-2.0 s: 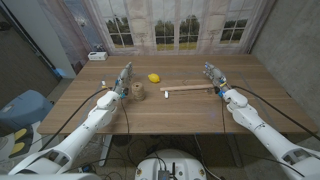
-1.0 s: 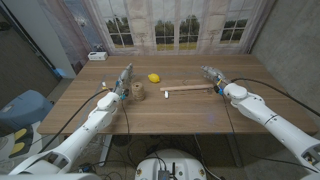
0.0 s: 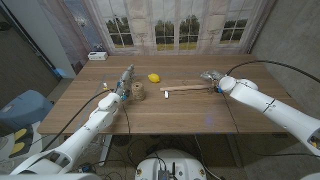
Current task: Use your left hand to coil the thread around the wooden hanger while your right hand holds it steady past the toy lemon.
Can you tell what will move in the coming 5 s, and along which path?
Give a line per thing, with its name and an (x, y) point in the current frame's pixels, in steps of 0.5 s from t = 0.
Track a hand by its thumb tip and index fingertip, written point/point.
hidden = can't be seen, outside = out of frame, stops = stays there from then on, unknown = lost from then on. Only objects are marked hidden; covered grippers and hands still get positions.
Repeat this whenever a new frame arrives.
wooden clip hanger: (187, 89) (187, 89) (187, 89) (187, 89) (187, 89) (187, 89) (187, 89) (187, 87) (187, 85) (188, 84) (188, 82)
left robot hand: (129, 71)/(133, 65) (129, 71)/(133, 65) (130, 71)/(134, 65) (130, 71)/(134, 65) (130, 71)/(134, 66) (130, 71)/(134, 66) (130, 71)/(134, 66) (131, 71)/(135, 65) (135, 70)/(136, 64) (142, 68)/(140, 63) (149, 68)/(144, 63)
right robot hand: (206, 77)/(201, 76) (205, 80)/(201, 79) (203, 82)/(199, 80) (202, 84)/(199, 82) (199, 87)/(198, 84) (198, 87)/(199, 84) (198, 87)/(199, 84) (198, 87)/(200, 83) (199, 86)/(200, 81) (200, 85)/(201, 80) (202, 84)/(202, 79)

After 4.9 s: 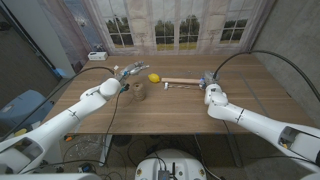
wooden clip hanger: (188, 82) (190, 81) (191, 81) (191, 82) (191, 82) (191, 82) (191, 82) (191, 82) (189, 81) (187, 79) (182, 77)
spool of twine: (138, 91) (138, 91) (138, 91) (138, 91) (138, 91) (138, 91) (137, 89) (137, 86) (133, 71) (132, 58) (138, 50)
left robot hand: (149, 66)/(143, 62) (152, 73)/(146, 66) (151, 79)/(145, 70) (148, 84)/(143, 74) (145, 89)/(141, 79) (142, 92)/(140, 82) (141, 91)/(139, 80) (141, 89)/(138, 78) (137, 75)/(133, 63) (137, 62)/(130, 50) (144, 54)/(137, 42)

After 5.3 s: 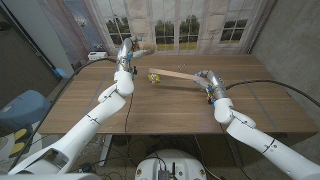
wooden clip hanger: (179, 76) (174, 72) (174, 71) (177, 67) (181, 63) (183, 58) (183, 52) (184, 48) (183, 49) (179, 53) (173, 60)
spool of twine: (145, 48) (154, 46) (160, 45) (160, 51) (159, 58) (158, 66) (158, 73) (154, 74) (144, 69) (135, 61) (132, 53)
left robot hand: (150, 51)/(142, 39) (158, 48)/(151, 38) (163, 47)/(156, 37) (163, 52)/(156, 43) (162, 59)/(155, 51) (161, 66)/(154, 59) (160, 72)/(153, 66) (156, 72)/(148, 67) (146, 67)/(138, 63) (138, 59)/(129, 56) (134, 50)/(125, 47)
right robot hand: (194, 81)/(196, 75) (191, 77)/(192, 71) (191, 75)/(191, 69) (194, 73)/(195, 66) (197, 69)/(198, 63) (199, 66)/(202, 59) (199, 63)/(202, 57) (199, 62)/(202, 55) (198, 63)/(202, 56) (195, 65)/(197, 57) (191, 67)/(192, 60)

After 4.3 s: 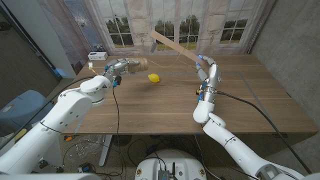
wooden clip hanger: (181, 51) (175, 57) (169, 63) (165, 68) (163, 72) (165, 72) (171, 69) (179, 63) (185, 59) (187, 56) (186, 54)
spool of twine: (137, 64) (133, 56) (129, 48) (130, 41) (139, 35) (148, 34) (157, 40) (161, 51) (159, 60) (156, 69) (152, 76)
left robot hand: (139, 62)/(131, 59) (135, 54)/(127, 50) (131, 45)/(123, 42) (132, 37)/(123, 34) (140, 32)/(132, 26) (149, 32)/(141, 24) (158, 39)/(151, 30) (162, 50)/(157, 40) (161, 60)/(154, 51) (157, 68)/(151, 61) (153, 73)/(146, 69)
right robot hand: (197, 64)/(199, 56) (193, 66)/(194, 59) (189, 69)/(189, 61) (185, 71)/(185, 64) (183, 73)/(183, 67) (183, 74)/(183, 67) (188, 71)/(188, 65) (195, 69)/(196, 62) (201, 67)/(203, 60) (204, 66)/(207, 59) (204, 64)/(206, 57)

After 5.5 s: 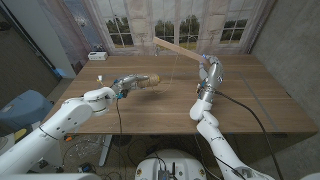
wooden clip hanger: (183, 53) (178, 53) (173, 56) (168, 62) (162, 69) (158, 73) (158, 73) (163, 71) (170, 66) (178, 64) (183, 65)
spool of twine: (147, 80) (138, 75) (129, 67) (127, 54) (127, 41) (135, 31) (146, 28) (152, 35) (153, 47) (152, 59) (151, 67)
left robot hand: (149, 78)/(141, 75) (139, 73)/(131, 71) (130, 64)/(122, 63) (128, 51)/(119, 50) (130, 38)/(121, 35) (138, 28)/(129, 24) (147, 26)/(138, 21) (154, 33)/(146, 24) (154, 46)/(147, 36) (154, 58)/(148, 48) (153, 68)/(149, 57)
right robot hand: (201, 63)/(203, 55) (196, 63)/(198, 55) (192, 65)/(194, 58) (188, 68)/(189, 61) (182, 72)/(182, 65) (178, 75)/(178, 67) (178, 75)/(177, 67) (182, 73)/(181, 66) (187, 70)/(187, 63) (194, 69)/(194, 63) (199, 71)/(200, 64)

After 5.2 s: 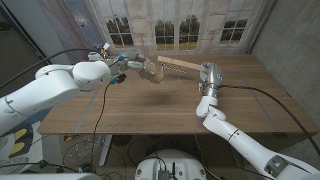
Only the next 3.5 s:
wooden clip hanger: (185, 66) (184, 73) (183, 80) (182, 85) (181, 88) (182, 85) stops
spool of twine: (151, 71) (147, 76) (144, 81) (143, 86) (143, 93) stops
yellow toy lemon: (154, 78) (154, 78) (154, 78) (154, 78) (154, 78) (154, 77) (153, 71) (153, 70)
left robot hand: (153, 72)/(150, 61) (150, 78)/(149, 67) (147, 83)/(147, 72) (146, 89)/(147, 78) (146, 96)/(147, 84) (146, 96)/(148, 85) (148, 94)/(150, 82) (151, 85)/(153, 73)
right robot hand: (202, 71)/(202, 64) (201, 76)/(201, 70) (200, 82)/(199, 76) (199, 86)/(198, 80) (197, 89)/(196, 82) (196, 87)/(195, 82) (193, 86)/(196, 78) (191, 83)/(195, 76)

